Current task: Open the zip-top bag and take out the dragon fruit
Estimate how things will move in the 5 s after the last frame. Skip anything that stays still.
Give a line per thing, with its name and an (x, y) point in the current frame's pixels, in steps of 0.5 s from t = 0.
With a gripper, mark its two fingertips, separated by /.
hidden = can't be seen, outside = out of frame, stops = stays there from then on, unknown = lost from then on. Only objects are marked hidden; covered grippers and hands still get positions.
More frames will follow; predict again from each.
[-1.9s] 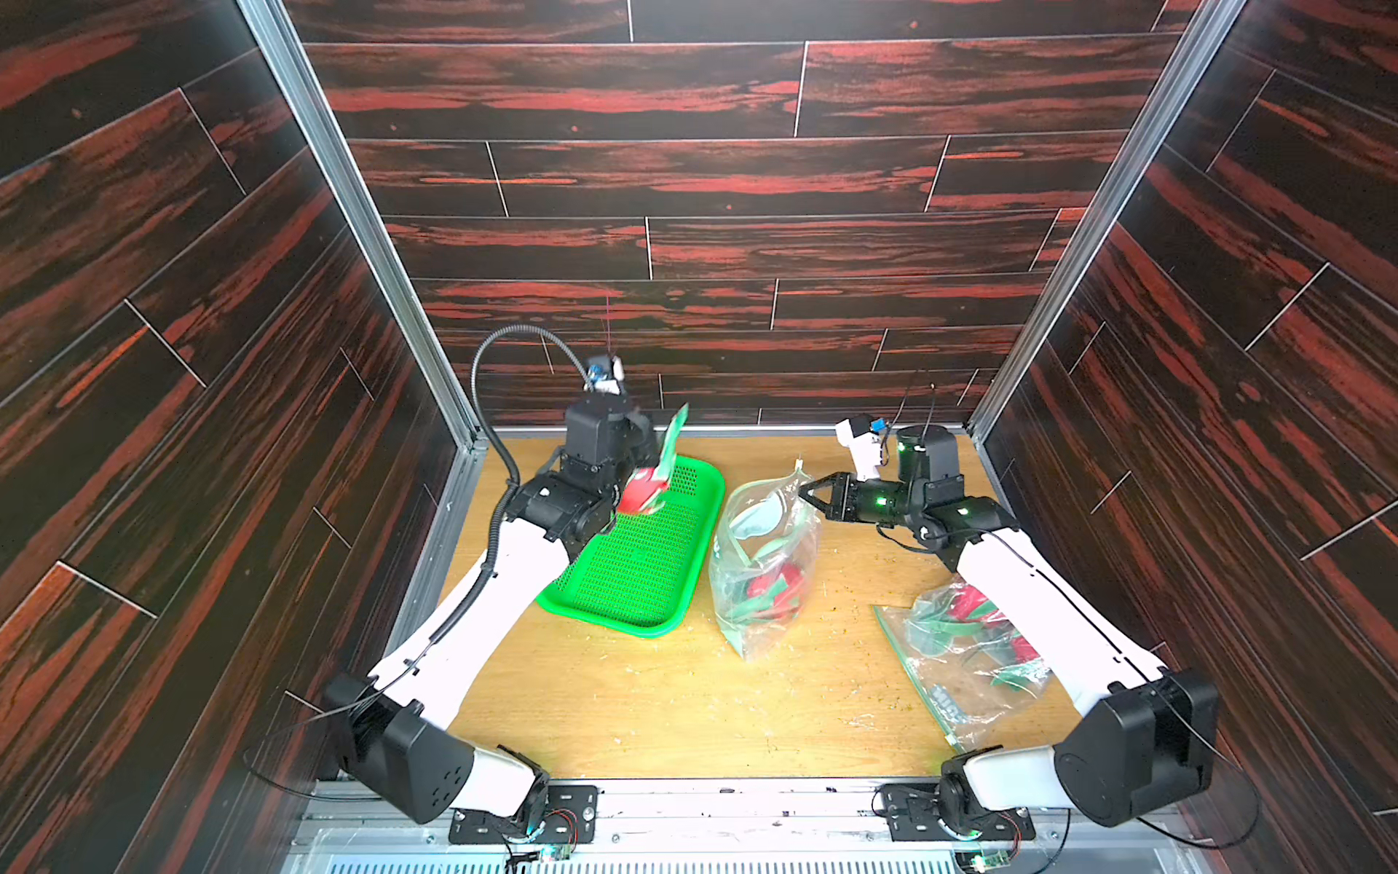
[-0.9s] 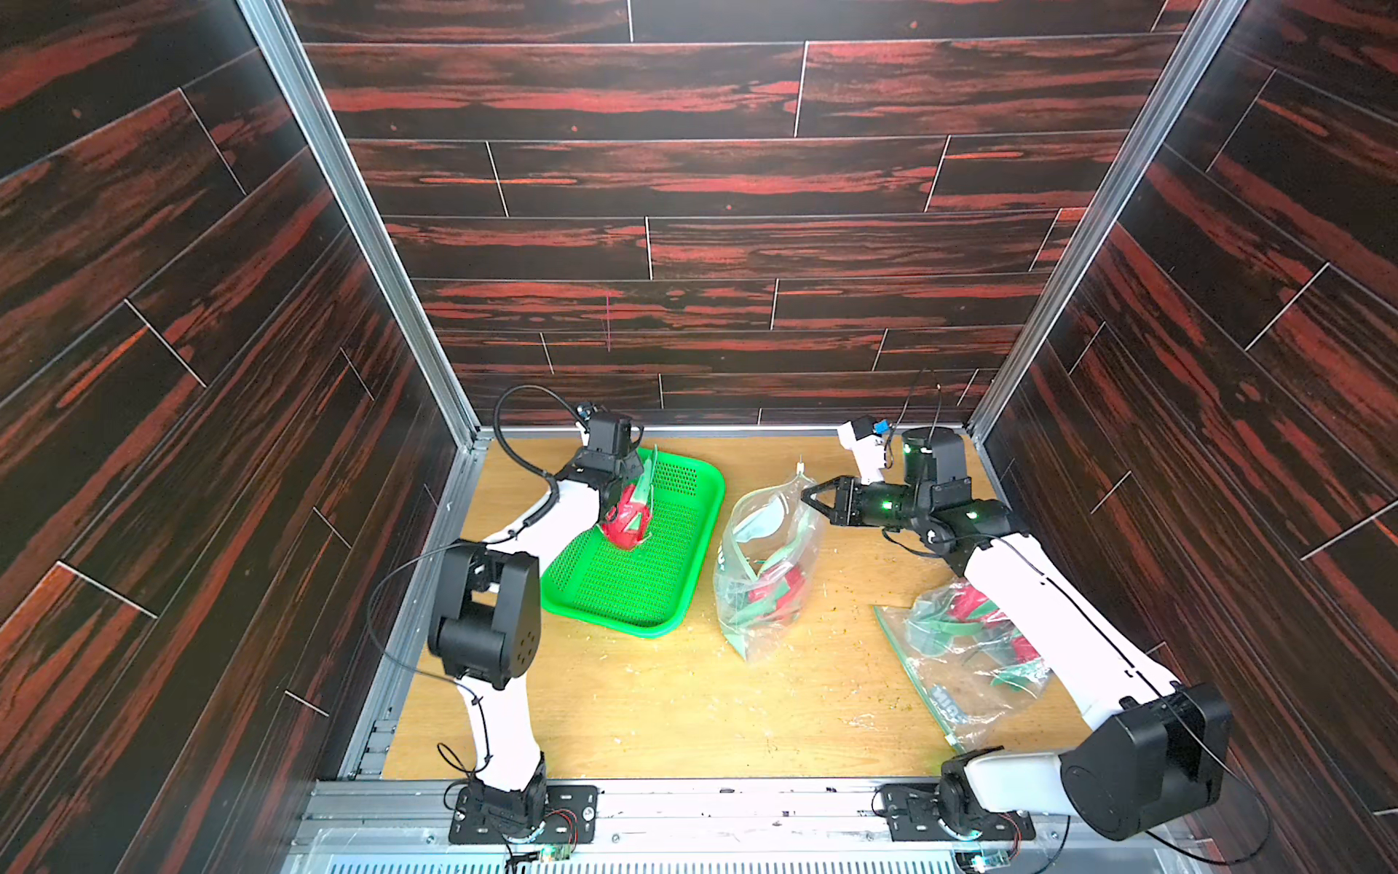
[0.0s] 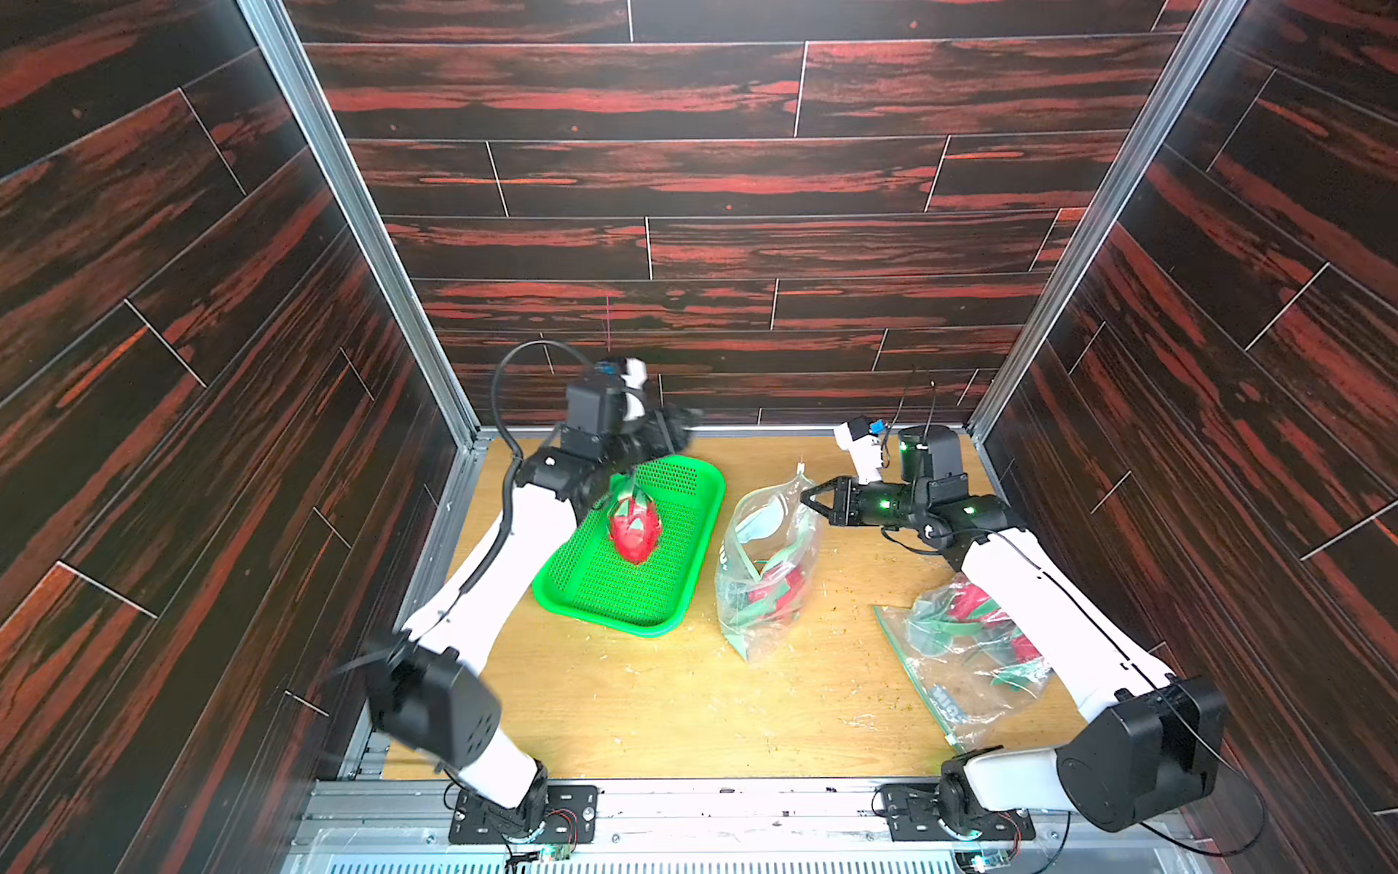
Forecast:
clear zip-top bag: (767, 564) (769, 566) (773, 586) (767, 588) (765, 588) (758, 588) stops
left gripper: (690, 441)/(703, 413) (769, 520)/(771, 500) (758, 572)/(760, 559) (756, 579)/(758, 568) (760, 566)/(762, 555) (748, 570)/(750, 559) (743, 570)/(746, 559) (739, 579)/(741, 568) (737, 609)/(739, 598) (743, 622)/(745, 611) (737, 627)/(739, 616)
right gripper: (800, 492)/(800, 498) (808, 498)/(808, 505) (828, 531)/(830, 540) (803, 543)/(806, 554) (769, 572)/(771, 583) (761, 593)/(767, 608) (753, 585)/(763, 604) (750, 583)/(761, 601) (766, 593)/(772, 606) (777, 585)/(781, 595) (745, 597)/(749, 608)

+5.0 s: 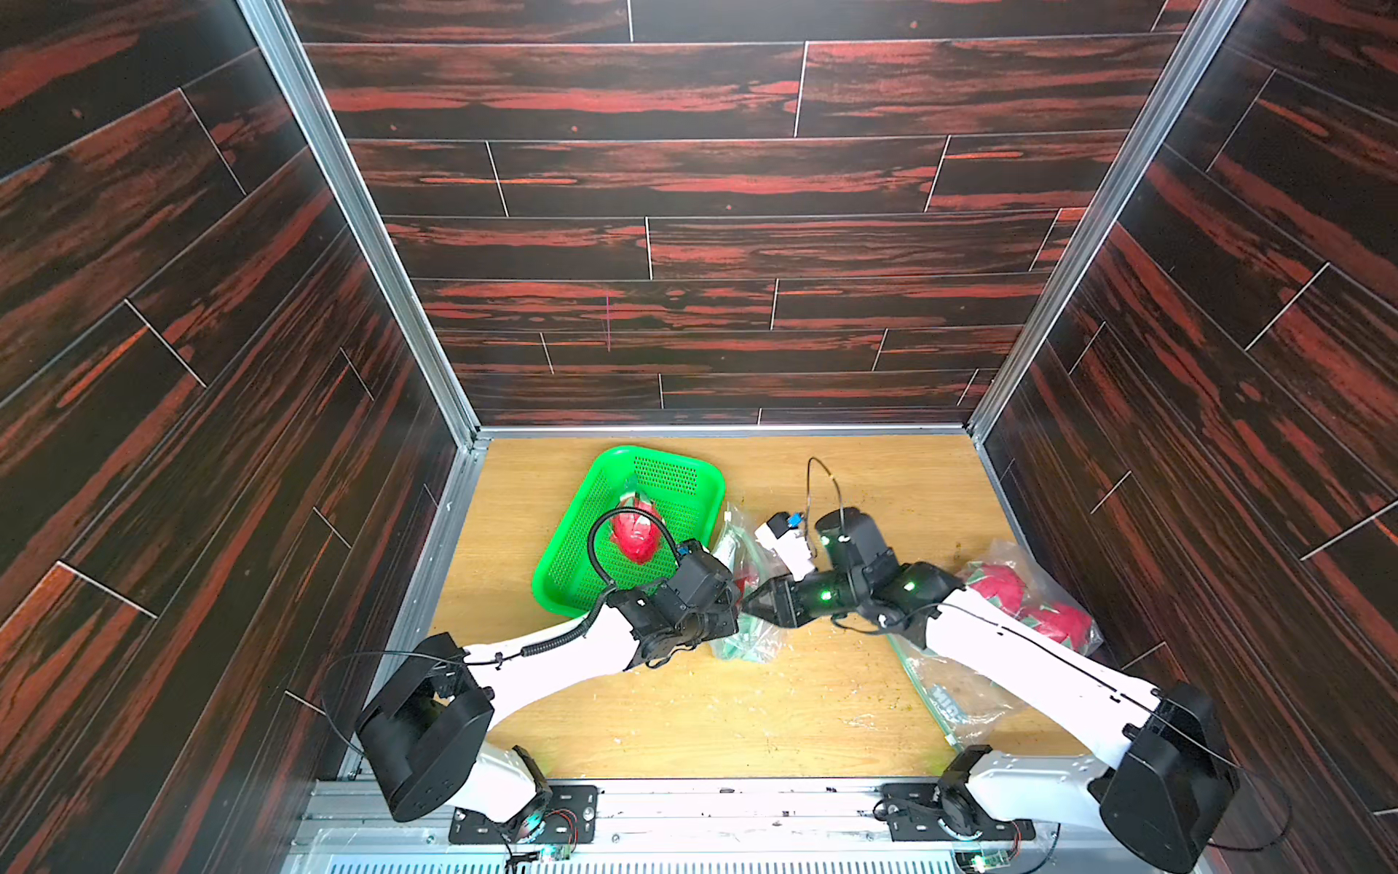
left gripper: (736, 627)/(738, 616) (732, 640)/(734, 629) (727, 654)/(729, 643) (725, 662)/(727, 651) (725, 667)/(727, 656) (724, 669)/(726, 658) (724, 668)/(726, 657) (725, 666)/(727, 655) (725, 666)/(727, 655) (725, 663)/(727, 652) (744, 647)/(746, 630)
right gripper: (741, 599)/(745, 610) (736, 610)/(741, 621) (743, 624)/(745, 632) (745, 636)/(749, 645) (733, 633)/(738, 643) (730, 631)/(734, 642) (727, 626)/(732, 638) (727, 619)/(732, 632) (727, 613)/(732, 626) (733, 608)/(737, 621) (751, 600)/(755, 611)

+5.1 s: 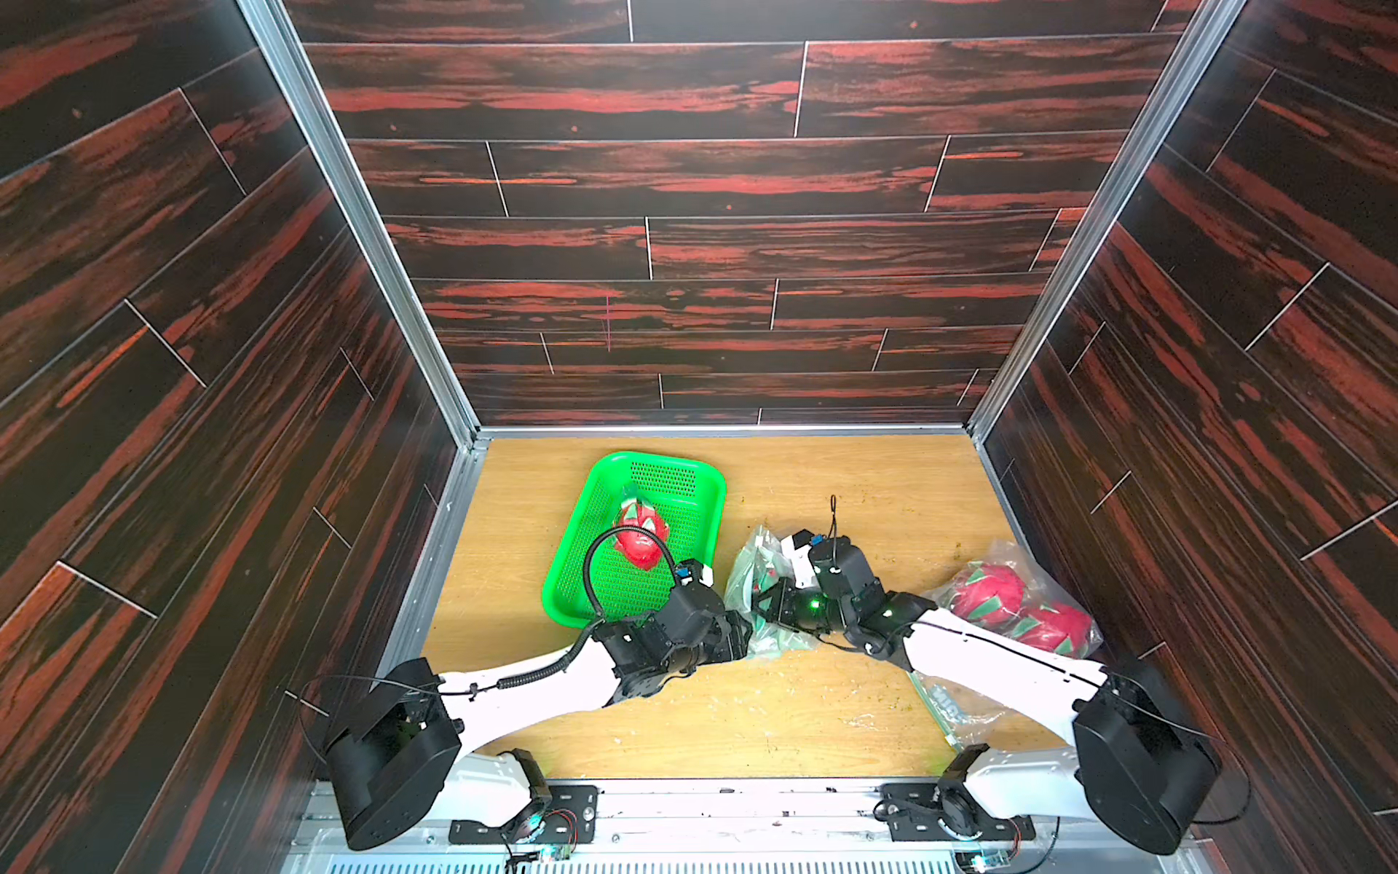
red dragon fruit: (773, 581) (786, 562) (795, 548) (798, 539) (801, 530) (805, 523) (810, 525) (810, 521) (807, 511) stops
clear zip-top bag: (769, 594) (782, 586) (791, 572) (796, 558) (802, 544) (807, 534) (810, 533) (805, 524) (799, 513) stops
left gripper: (747, 645)/(749, 627) (762, 653)/(769, 631) (765, 653)/(773, 629) (758, 632)/(757, 605) (750, 611)/(740, 581) (748, 589)/(732, 554) (757, 569)/(751, 527) (755, 557)/(753, 522) (753, 548)/(748, 521) (750, 543)/(743, 518) (721, 547)/(732, 494)
right gripper: (754, 599)/(758, 610) (762, 581)/(767, 592) (775, 575)/(778, 583) (790, 556)/(791, 565) (804, 537)/(804, 547) (815, 523)/(815, 534) stops

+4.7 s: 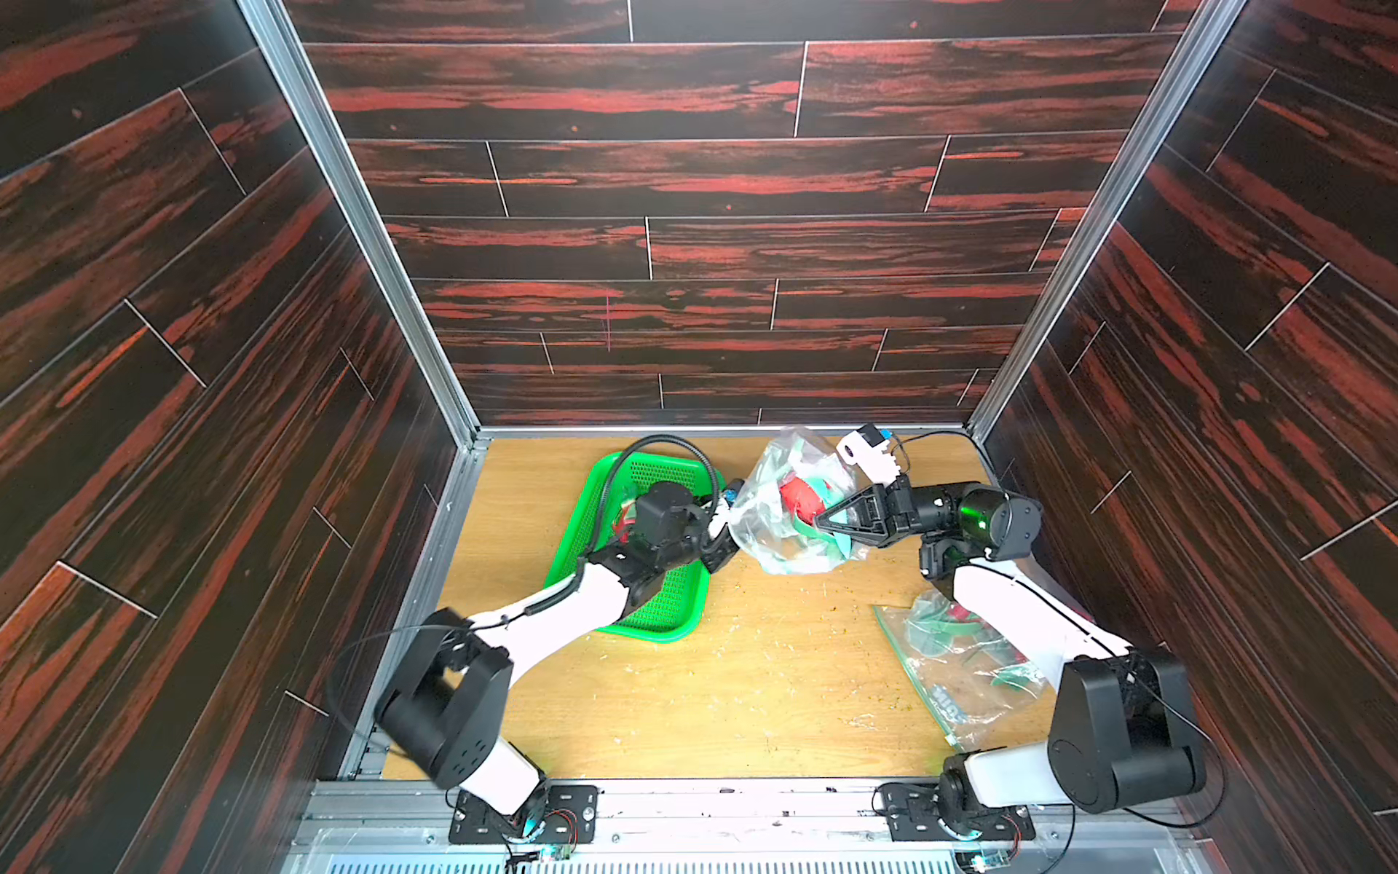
red dragon fruit: (808, 505) (795, 516) (797, 527) (795, 538) (794, 561) (798, 577) (801, 590) (803, 598) (804, 600) stops
clear zip-top bag: (797, 507) (790, 520) (793, 524) (792, 537) (794, 562) (794, 581) (790, 593) (790, 601) (796, 605) (802, 609) (806, 614)
left gripper: (741, 546)/(743, 485) (704, 548)/(723, 502) (754, 546)/(778, 507) (766, 559)/(779, 530) (775, 578)/(778, 559) (771, 594)/(773, 578) (770, 601)/(772, 586) (775, 615)/(777, 598) (783, 626)/(785, 611) (789, 638)/(792, 619) (795, 650)/(797, 627)
right gripper: (817, 513)/(817, 524) (802, 519)/(802, 530) (786, 524)/(786, 535) (786, 536)/(788, 548) (783, 560)/(786, 572) (776, 570)/(780, 584) (797, 548)/(808, 563) (827, 548)/(840, 563) (838, 557)/(849, 572) (838, 565)/(848, 578) (837, 573)/(845, 583)

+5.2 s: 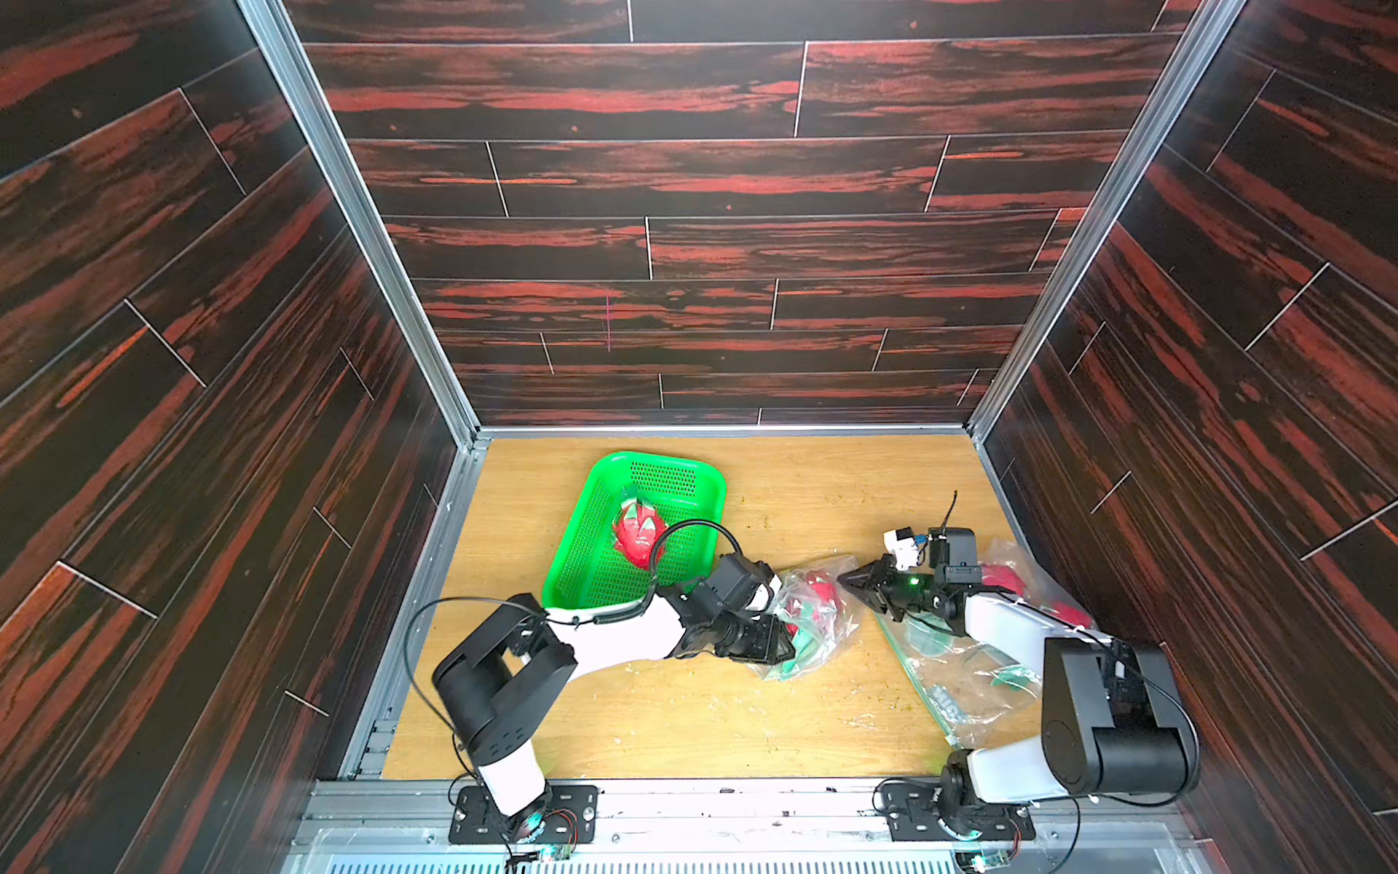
right gripper: (837, 575)/(843, 583) (837, 583)/(841, 590) (837, 583)/(841, 590) (837, 583)/(841, 590) (837, 584)/(841, 590) (837, 586)/(841, 592) (843, 579)/(847, 587) (859, 551)/(862, 569) (850, 525)/(856, 552) (828, 527)/(844, 555) (816, 546)/(837, 571)

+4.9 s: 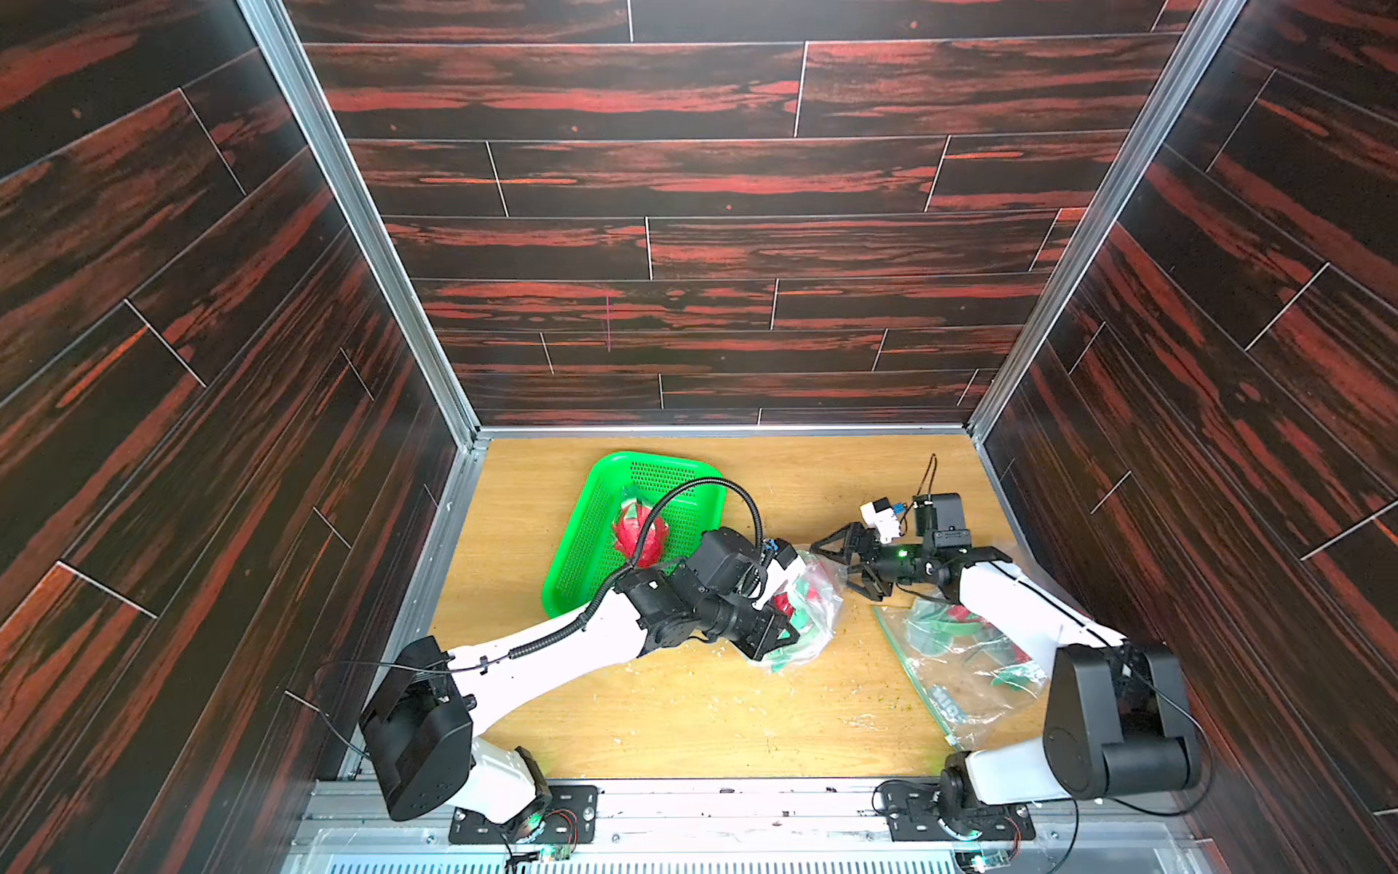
red dragon fruit: (797, 599) (797, 592) (807, 562) (796, 537) (751, 532) (705, 526) (684, 512) (697, 494) (681, 511) stops
clear zip-top bag: (795, 605) (797, 598) (814, 572) (833, 548) (845, 536) (858, 525) (864, 512) (859, 494) (852, 494) stops
left gripper: (797, 638)/(791, 627) (796, 631)/(789, 620) (794, 610)/(787, 599) (778, 590)/(773, 578) (742, 578)/(739, 566) (706, 566)/(706, 554) (688, 549)/(691, 535) (697, 529)/(701, 516) (683, 538)/(693, 530) (675, 542)/(692, 535) (673, 544)/(699, 540)
right gripper: (810, 546)/(834, 575) (831, 545)/(843, 561) (862, 531)/(868, 540) (888, 510)/(892, 517) (902, 485)/(906, 492) (916, 461)/(920, 467) (923, 441)/(928, 448) (922, 428)/(926, 435) (919, 422)/(928, 438) (920, 411)/(937, 437) (891, 520)/(913, 542)

